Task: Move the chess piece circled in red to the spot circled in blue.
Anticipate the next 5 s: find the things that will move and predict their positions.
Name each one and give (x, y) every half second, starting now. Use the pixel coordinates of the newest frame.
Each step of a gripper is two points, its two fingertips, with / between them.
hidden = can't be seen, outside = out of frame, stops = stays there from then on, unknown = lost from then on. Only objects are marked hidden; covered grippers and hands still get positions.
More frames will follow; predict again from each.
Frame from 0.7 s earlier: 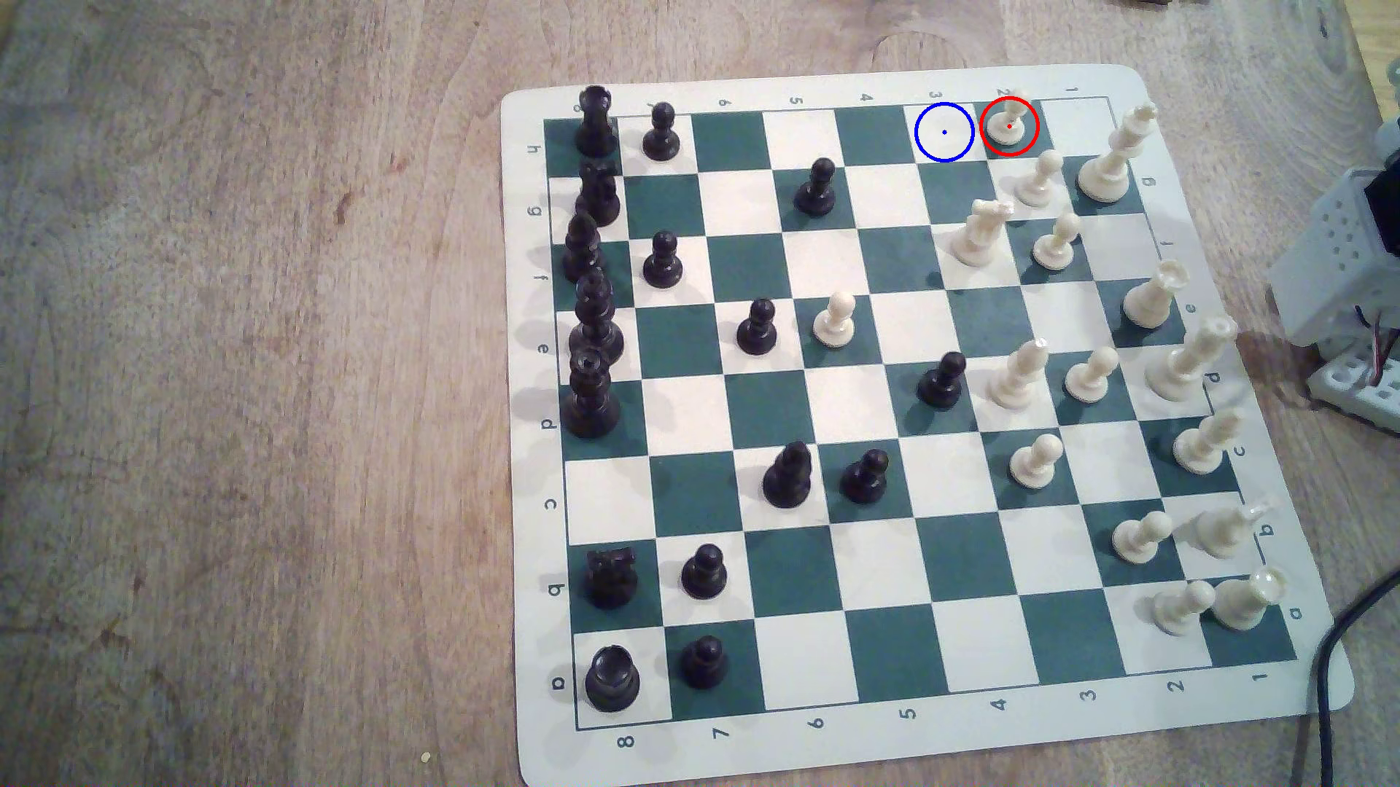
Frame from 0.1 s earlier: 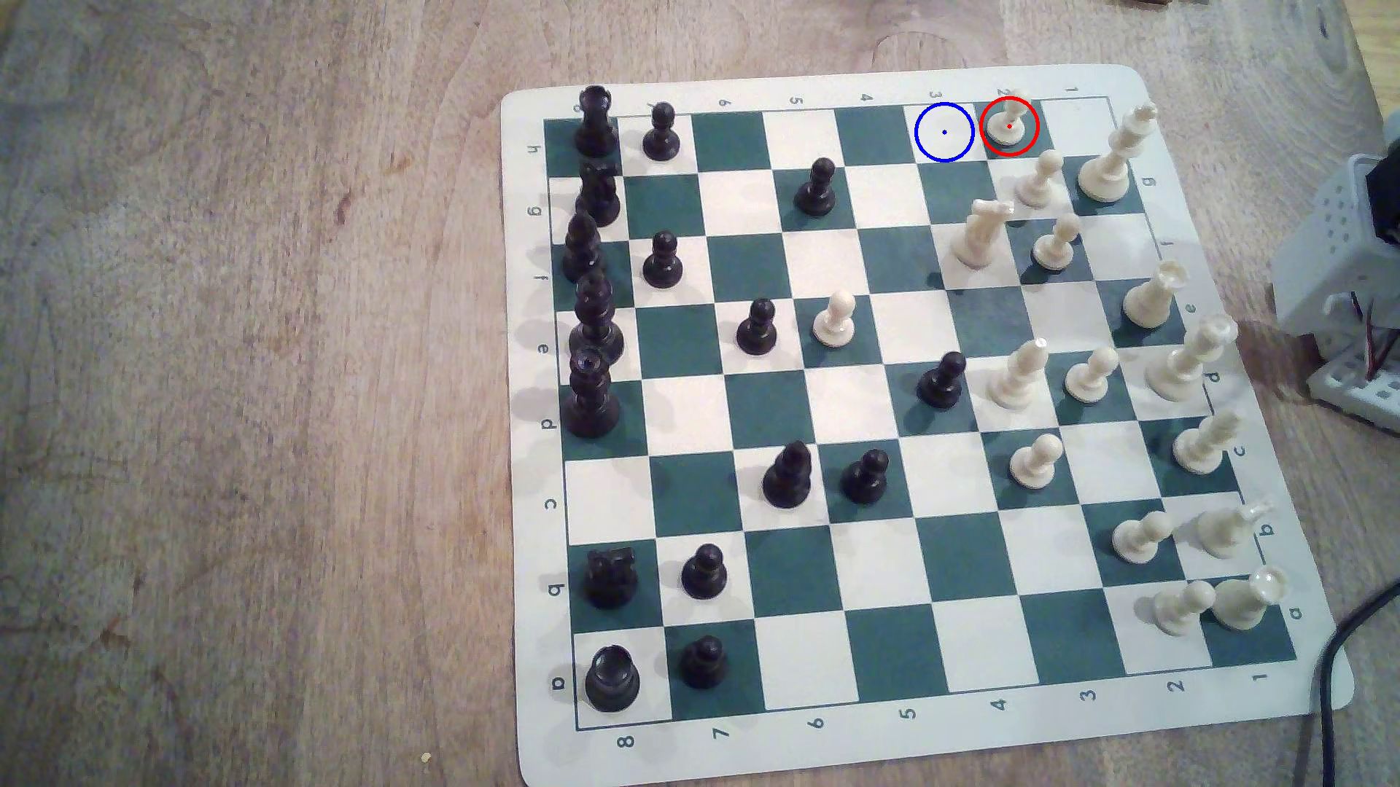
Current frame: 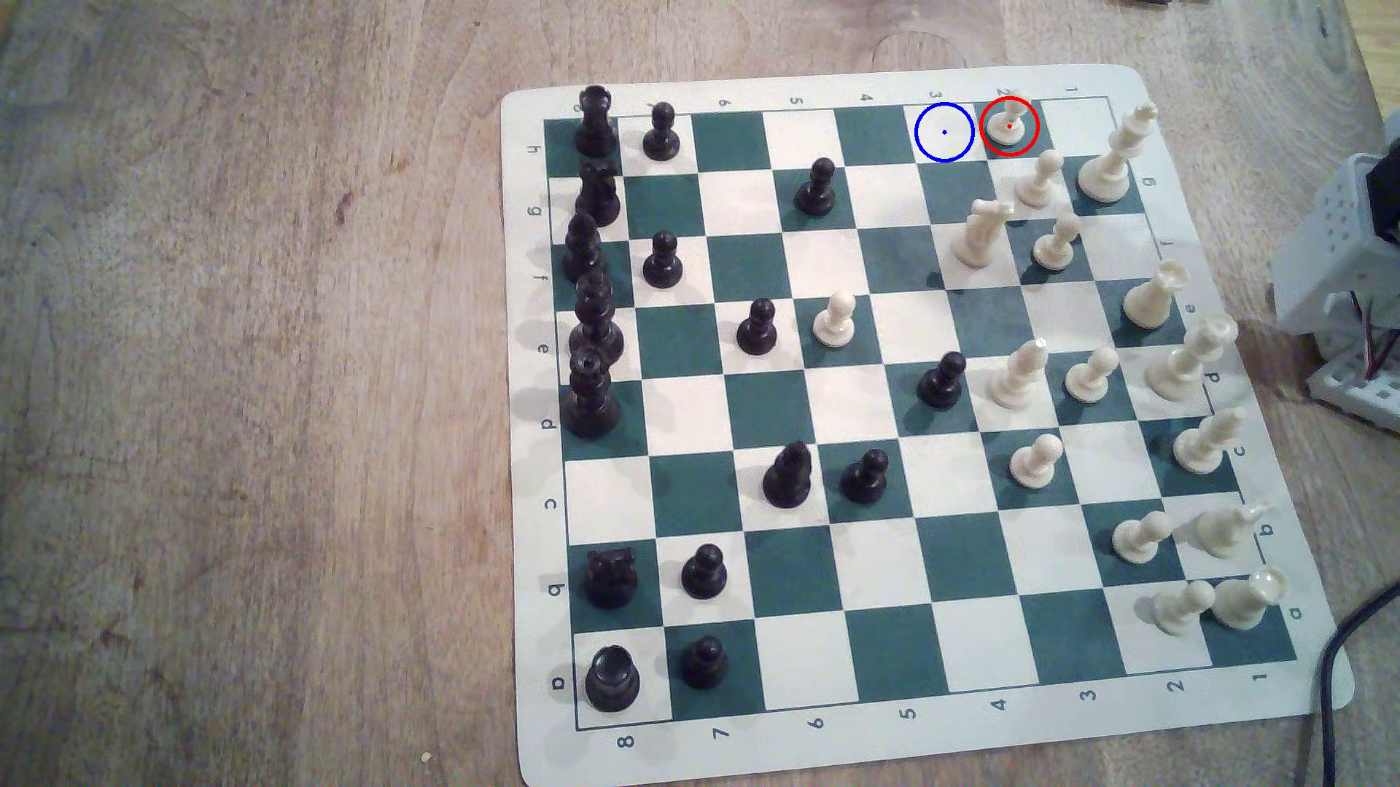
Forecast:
white pawn: (1008, 122) (1008, 122) (1008, 122) (1008, 122) (1008, 122) (1008, 122) (1014, 120) (1018, 119) (1017, 122) (1024, 112) (1035, 95)
gripper: outside outside outside (1046, 71)/(1063, 57) (1003, 109)/(1020, 95) (996, 108)/(1013, 94) (986, 108)/(1003, 96) (987, 108)/(988, 108) (986, 111)/(1011, 92) (997, 121)/(1014, 107) (1001, 110)/(1008, 104)

